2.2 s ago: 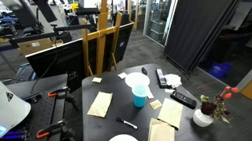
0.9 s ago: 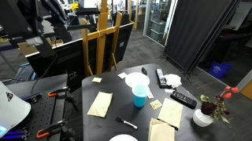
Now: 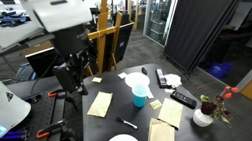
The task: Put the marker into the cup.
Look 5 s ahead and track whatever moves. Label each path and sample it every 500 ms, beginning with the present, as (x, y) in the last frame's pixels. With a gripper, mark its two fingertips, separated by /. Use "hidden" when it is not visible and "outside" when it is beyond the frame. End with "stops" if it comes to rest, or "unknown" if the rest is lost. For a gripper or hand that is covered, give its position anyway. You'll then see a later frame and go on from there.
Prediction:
gripper: (86, 93)/(97, 72) (99, 105)/(107, 85) (102, 114)/(110, 95) (106, 119)/(114, 101) (109, 120)/(117, 104) (110, 121)/(118, 104) (115, 122)/(123, 106) (121, 124)/(128, 109) (123, 126)/(130, 111) (122, 129)/(130, 114) (122, 129)/(128, 119)

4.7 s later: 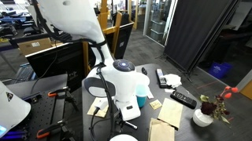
black and white marker: (127, 123) (127, 123) (127, 124) (124, 124) (124, 118) (125, 107) (123, 90) (120, 72) (121, 66) stops
gripper: (122, 130)/(129, 116) (124, 127)/(127, 121) (125, 125)/(126, 123) (122, 126)/(123, 124) (123, 120)/(124, 118) (125, 110)/(125, 109) (122, 90)/(122, 88) (121, 72)/(121, 71) (120, 66)/(120, 65) stops

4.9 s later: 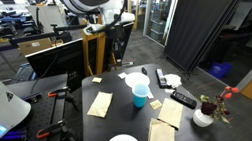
black and white marker: (121, 64) (123, 65) (127, 66) (128, 68) (130, 69) (131, 71) (132, 73) (134, 76) (136, 79) (138, 82) (142, 82)
gripper: (121, 66)/(121, 65) (122, 66)/(123, 65) (125, 67)/(126, 66) (126, 67)/(128, 67) (129, 71)/(130, 70) (131, 75)/(133, 74) (131, 75)/(132, 74) (136, 74)/(138, 73) (137, 79)/(138, 78) (138, 83)/(140, 82) (142, 84)/(143, 83)

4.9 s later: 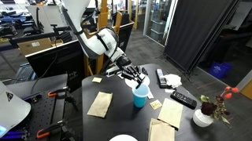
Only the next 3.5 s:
black and white marker: (141, 82) (143, 82) (146, 82) (145, 85) (141, 94) stops
gripper: (141, 83)/(142, 83) (143, 85)/(144, 84) (141, 86)/(146, 83) (137, 86)/(147, 81) (135, 88)/(146, 83) (135, 83)/(148, 77) (135, 66)/(149, 59) (130, 55)/(145, 47)

